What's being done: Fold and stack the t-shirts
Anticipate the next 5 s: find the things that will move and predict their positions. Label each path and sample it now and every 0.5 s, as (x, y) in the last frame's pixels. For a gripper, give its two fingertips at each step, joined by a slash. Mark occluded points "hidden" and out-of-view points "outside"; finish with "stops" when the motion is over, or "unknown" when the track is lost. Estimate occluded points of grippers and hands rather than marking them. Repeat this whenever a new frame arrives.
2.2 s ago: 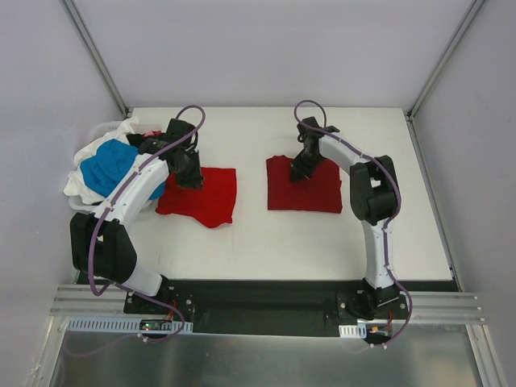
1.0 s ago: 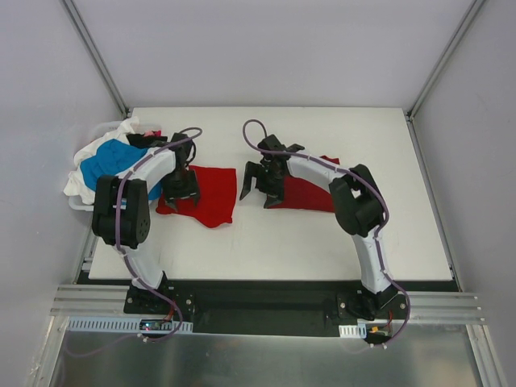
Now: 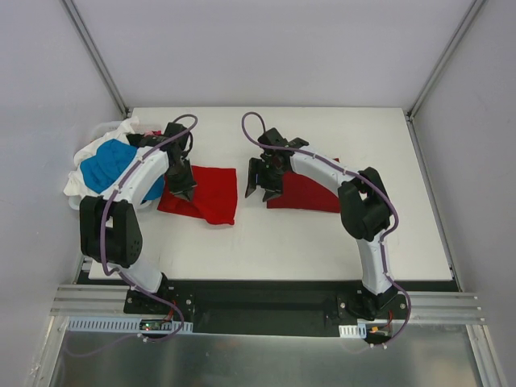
bright red folded t-shirt: (200, 193) (201, 195) (208, 195) (219, 195) (228, 194) (223, 194) (217, 194) (215, 194) (215, 194) (215, 195) (210, 199)
robot's left gripper: (189, 199)/(192, 198) (177, 207)/(200, 201) (200, 191)/(200, 191) (204, 197)/(204, 197) (231, 197)/(231, 197) (216, 196)/(221, 195) (173, 185)/(195, 177) (182, 201)/(198, 192) (167, 193)/(185, 185) (175, 193)/(194, 185) (176, 200)/(195, 193)
robot's right gripper: (247, 196)/(263, 200) (248, 197)/(264, 200) (256, 198)/(258, 198) (263, 203)/(266, 203) (262, 203)/(267, 204) (255, 202)/(271, 203) (249, 189)/(270, 192) (243, 180)/(262, 186) (243, 183)/(262, 189) (235, 188)/(253, 193) (219, 199)/(236, 205)

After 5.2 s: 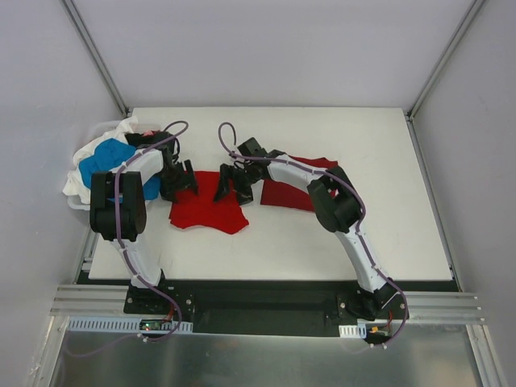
dark red folded t-shirt: (300, 184) (300, 184) (300, 184) (300, 184) (304, 186) (323, 191) (329, 193) (335, 196) stops
robot's left gripper: (174, 202)/(193, 195) (169, 208)/(190, 204) (174, 203)/(195, 199) (166, 180)/(189, 173) (168, 179)/(191, 171) (175, 178)/(198, 171) (176, 178)/(198, 171) (176, 178)/(199, 171) (177, 195)/(200, 191) (197, 198)/(198, 198) (203, 203)/(204, 203)
robot's right gripper: (215, 202)/(231, 207) (222, 201)/(235, 205) (262, 187)/(266, 188) (289, 177)/(289, 177) (297, 186)/(297, 186) (321, 189)/(321, 189) (330, 195)/(330, 195) (337, 201)/(337, 201) (269, 200)/(269, 200) (252, 198)/(252, 198) (272, 200)/(272, 200)

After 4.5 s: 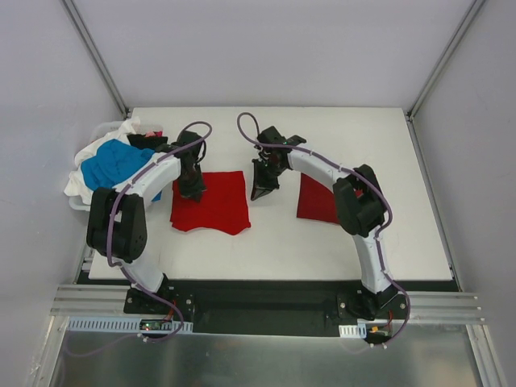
bright red folded t-shirt: (210, 201) (216, 197) (243, 190) (237, 187) (232, 180) (232, 176) (233, 174) (235, 170) stops
robot's left gripper: (198, 200)/(198, 199) (205, 203)/(205, 203) (242, 196)/(242, 196) (230, 194)/(230, 193) (220, 180)/(221, 180) (222, 178)/(222, 178) (177, 164)/(199, 156) (185, 190)/(204, 184) (191, 173)/(209, 166) (188, 196)/(207, 190) (180, 155)/(199, 148)
robot's right gripper: (253, 199)/(253, 199) (272, 200)/(272, 200) (279, 204)/(279, 204) (286, 198)/(286, 198) (284, 197)/(284, 197) (283, 195)/(283, 195) (263, 180)/(280, 184) (267, 176)/(284, 183) (257, 170)/(272, 178) (253, 165)/(267, 174) (256, 182)/(272, 190)

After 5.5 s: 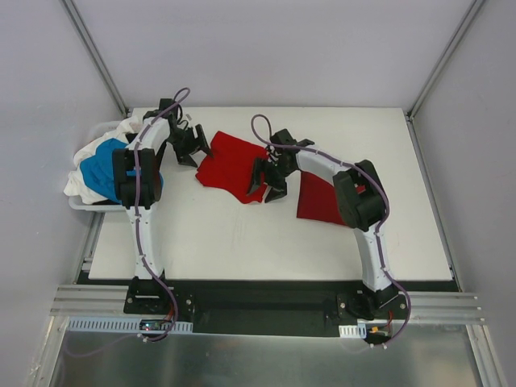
bright red folded t-shirt: (237, 166) (237, 166) (237, 166) (237, 170) (238, 180) (246, 184) (248, 184) (248, 184) (248, 184) (248, 186) (247, 190)
robot's left gripper: (198, 164)/(212, 155) (190, 159)/(204, 149) (187, 161)/(202, 153) (195, 164)/(211, 157) (218, 164)/(234, 161) (214, 182)/(230, 179) (211, 179)/(228, 176) (197, 176)/(213, 171) (204, 179)/(219, 174) (220, 182)/(236, 178) (234, 185)/(238, 183)
robot's right gripper: (248, 194)/(266, 200) (253, 197)/(270, 203) (248, 170)/(248, 170) (246, 195)/(246, 195) (247, 200)/(247, 200) (264, 201)/(264, 201) (265, 190)/(270, 191) (277, 186)/(292, 191) (278, 187)/(293, 192) (267, 187)/(281, 193) (259, 198)/(259, 198)

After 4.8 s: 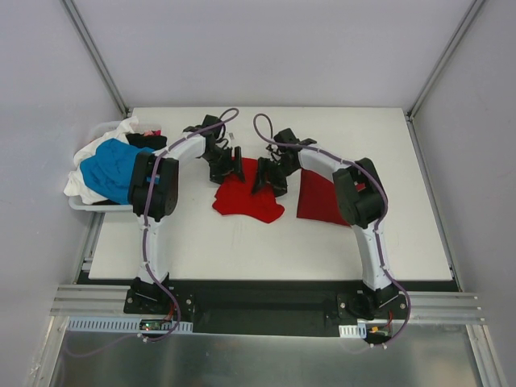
bright red folded t-shirt: (248, 189) (247, 188) (248, 181) (258, 177) (280, 177) (303, 178) (326, 190) (336, 195) (338, 194) (336, 197) (330, 197)
robot's left gripper: (229, 185)/(245, 181) (234, 184)/(235, 184) (234, 175)/(235, 175) (245, 169)/(246, 169) (266, 168)/(268, 168) (291, 170)/(292, 170) (308, 183)/(310, 182) (319, 187)/(320, 187) (321, 185)/(323, 185) (317, 190)/(318, 190) (291, 183)/(314, 180)
robot's right gripper: (253, 194)/(266, 199) (260, 197)/(260, 198) (261, 188)/(262, 188) (272, 180)/(272, 181) (295, 183)/(295, 183) (320, 182)/(320, 183) (339, 195)/(339, 195) (352, 198)/(352, 198) (356, 198)/(357, 199) (354, 202)/(355, 202) (352, 195)/(373, 212)

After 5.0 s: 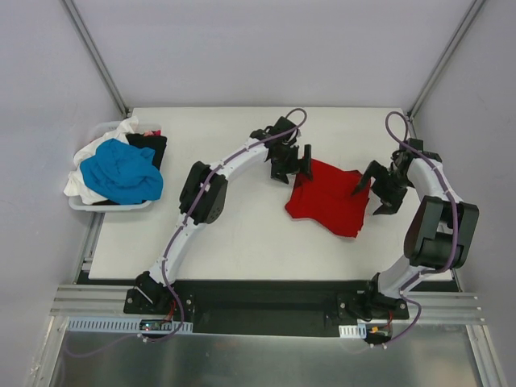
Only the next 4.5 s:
bright red folded t-shirt: (329, 197) (322, 194) (322, 193) (321, 193) (335, 191) stops
robot's left gripper: (289, 181)/(312, 178) (282, 176)/(306, 173) (285, 158)/(311, 158) (264, 187)/(277, 187) (214, 172)/(231, 169) (208, 139)/(219, 137) (202, 127)/(202, 126) (197, 122)/(197, 122) (198, 149)/(218, 134) (202, 159)/(220, 156)
robot's right gripper: (353, 195)/(374, 212) (337, 200)/(359, 214) (331, 202)/(331, 202) (326, 212)/(326, 212) (350, 204)/(350, 204) (347, 163)/(347, 163) (351, 179)/(351, 179) (340, 174)/(340, 174) (335, 177)/(356, 178) (339, 179)/(349, 179)

